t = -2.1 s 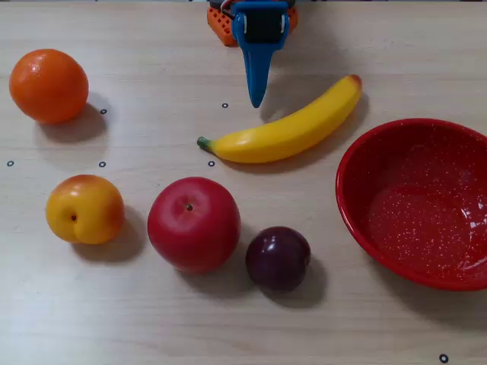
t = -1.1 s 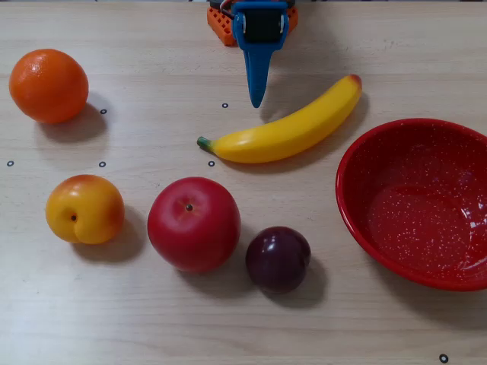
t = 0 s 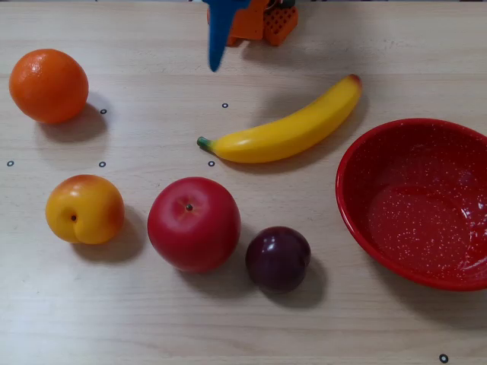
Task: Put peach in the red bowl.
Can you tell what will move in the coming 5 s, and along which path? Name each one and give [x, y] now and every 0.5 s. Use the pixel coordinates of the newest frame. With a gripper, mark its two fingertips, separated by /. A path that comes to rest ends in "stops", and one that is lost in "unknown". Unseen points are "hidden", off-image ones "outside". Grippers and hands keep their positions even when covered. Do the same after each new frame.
blue gripper: [214, 71]/[215, 67] [159, 59]/[162, 56] [111, 56]/[117, 53] [100, 105]/[110, 80] [89, 155]/[102, 108] [80, 199]/[96, 134] [78, 222]/[93, 156] [80, 235]/[94, 169] [91, 252]/[101, 182] [90, 259]/[100, 187] [81, 261]/[97, 187]

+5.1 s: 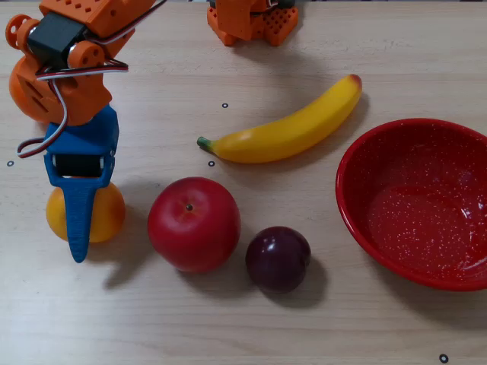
yellow-red peach: [85, 209] [86, 208] [87, 206] [87, 207] [91, 204] [89, 179] [64, 119] [88, 90] [184, 57] [319, 31] [392, 31]
blue gripper: [79, 262]/[96, 187] [82, 258]/[96, 187] [84, 255]/[96, 188] [89, 255]/[96, 188] [95, 251]/[99, 184] [93, 226]/[98, 161] [62, 169]/[77, 107] [88, 140]/[96, 82] [200, 98]/[176, 55] [362, 57]/[297, 37] [449, 53]/[360, 38]

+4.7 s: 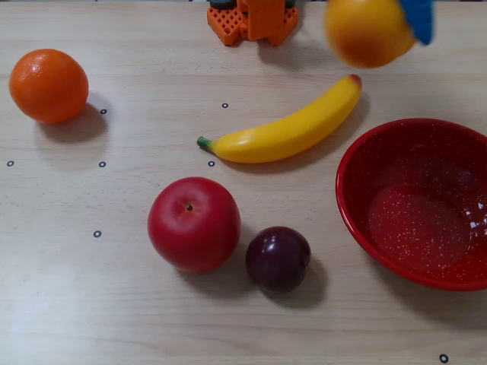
yellow-red peach: [371, 25] [406, 36] [441, 131] [449, 187] [443, 201] [438, 207] [452, 211] [466, 214] stops
blue gripper: [426, 44]/[345, 33] [463, 59]/[371, 41] [480, 145]/[404, 133] [485, 197]/[409, 188] [485, 211]/[398, 196] [485, 218]/[389, 194] [438, 179]/[381, 166] [391, 139]/[374, 138] [343, 100]/[336, 101] [274, 36]/[271, 35] [249, 25]/[249, 23]

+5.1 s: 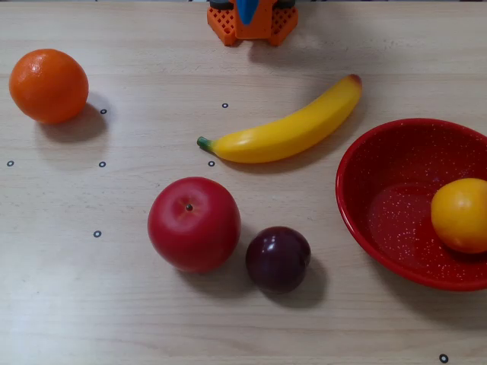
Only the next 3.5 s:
blue gripper: [246, 24]/[246, 21] [248, 90]/[248, 86] [246, 107]/[246, 102] stops

